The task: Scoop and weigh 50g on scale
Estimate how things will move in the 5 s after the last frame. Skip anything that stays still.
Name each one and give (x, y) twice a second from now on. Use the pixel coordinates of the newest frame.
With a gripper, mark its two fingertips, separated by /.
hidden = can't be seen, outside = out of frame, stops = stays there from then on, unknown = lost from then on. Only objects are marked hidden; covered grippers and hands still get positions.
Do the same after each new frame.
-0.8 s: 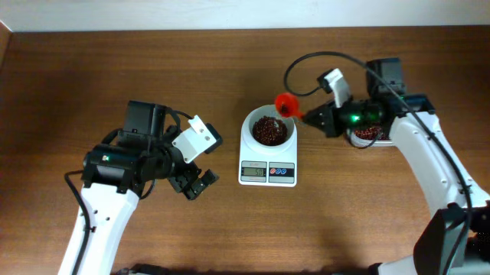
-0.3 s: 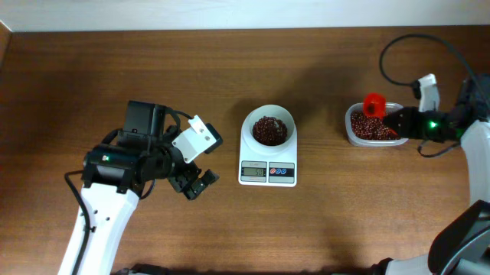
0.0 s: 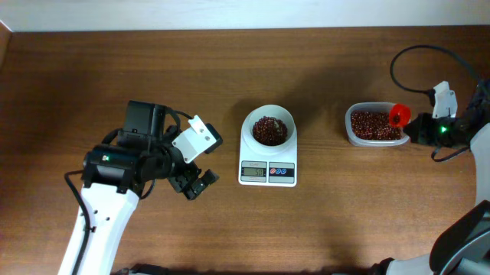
orange measuring scoop: (404, 120) (394, 112) (407, 97) (367, 163) (361, 184) (361, 191) stops
robot's right gripper: (407, 129)/(407, 129) (396, 125)/(396, 125) (402, 118)/(403, 118) (351, 181)/(351, 181) (365, 182)/(377, 202) (378, 168)/(399, 195) (373, 169)/(397, 188) (351, 188)/(383, 184) (341, 171)/(374, 165) (362, 160)/(399, 160) (367, 161)/(404, 164)

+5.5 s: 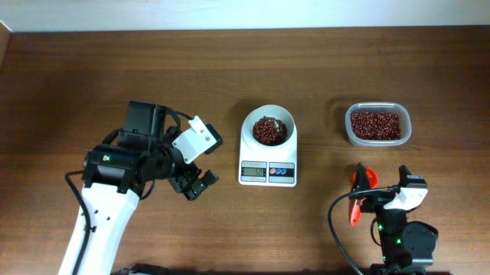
robot's left gripper: (194, 147)/(217, 179) (194, 147)/(217, 179) (194, 147)/(217, 179) (190, 145)/(214, 177) (147, 204)/(189, 233) (133, 240)/(180, 266) (121, 179)/(173, 195) (153, 159)/(194, 167) (150, 164)/(190, 172) stops

